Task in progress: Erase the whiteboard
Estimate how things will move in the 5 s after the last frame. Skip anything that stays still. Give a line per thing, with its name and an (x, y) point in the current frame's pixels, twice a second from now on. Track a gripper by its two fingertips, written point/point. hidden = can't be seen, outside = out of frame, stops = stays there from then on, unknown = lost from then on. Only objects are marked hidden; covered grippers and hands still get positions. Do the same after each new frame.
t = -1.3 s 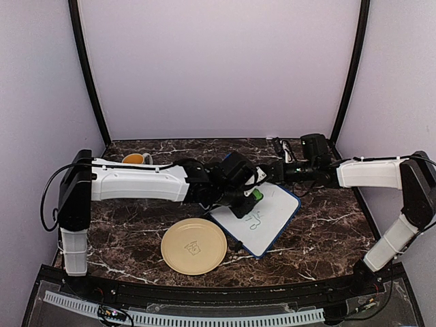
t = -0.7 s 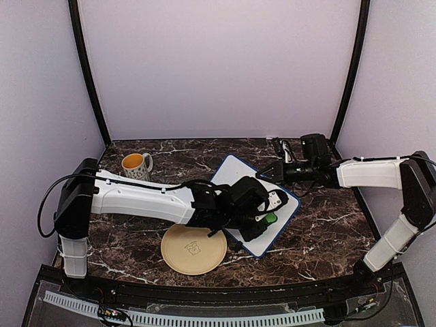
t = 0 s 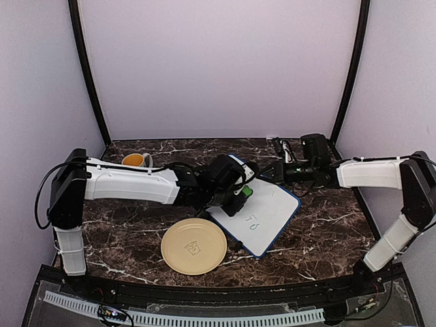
green bone-shaped eraser: (243, 196) (255, 222) (240, 201) (246, 217) (253, 228) (219, 198) (229, 203) (270, 212) (277, 199) (241, 183) (225, 174)
robot's left gripper: (240, 196)/(244, 200) (254, 221)/(257, 226) (236, 197)/(240, 201) (247, 218)/(250, 223) (251, 225)/(254, 229) (214, 195)/(218, 198) (226, 202)/(230, 206) (270, 214)/(273, 219) (274, 199)/(278, 203) (232, 179)/(236, 183) (223, 174)/(227, 177)

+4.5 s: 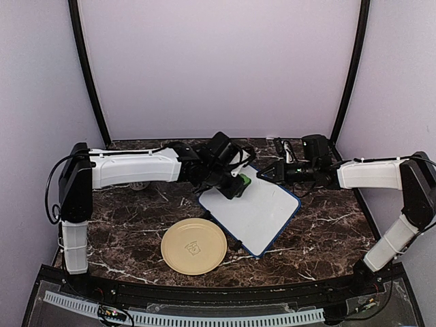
green bone-shaped eraser: (242, 184) (226, 172) (228, 192) (237, 206) (232, 203) (221, 185) (202, 190) (190, 200) (184, 201) (178, 205) (177, 205)
robot's left gripper: (237, 184)/(241, 187) (224, 172)/(228, 175) (212, 197)/(216, 199) (251, 227)/(254, 231) (224, 197)/(228, 201) (218, 183)/(222, 186) (200, 189)/(204, 192) (187, 201)/(192, 203) (178, 199)/(182, 200) (174, 206)/(179, 208) (169, 201)/(186, 206)
robot's right gripper: (258, 176)/(258, 176) (258, 176)/(258, 176) (258, 175)/(258, 175) (258, 175)/(258, 175) (258, 175)/(258, 175) (257, 175)/(259, 176) (258, 175)/(265, 178) (260, 172)/(267, 175) (267, 159)/(275, 163) (280, 154)/(287, 158) (280, 159)/(288, 163)

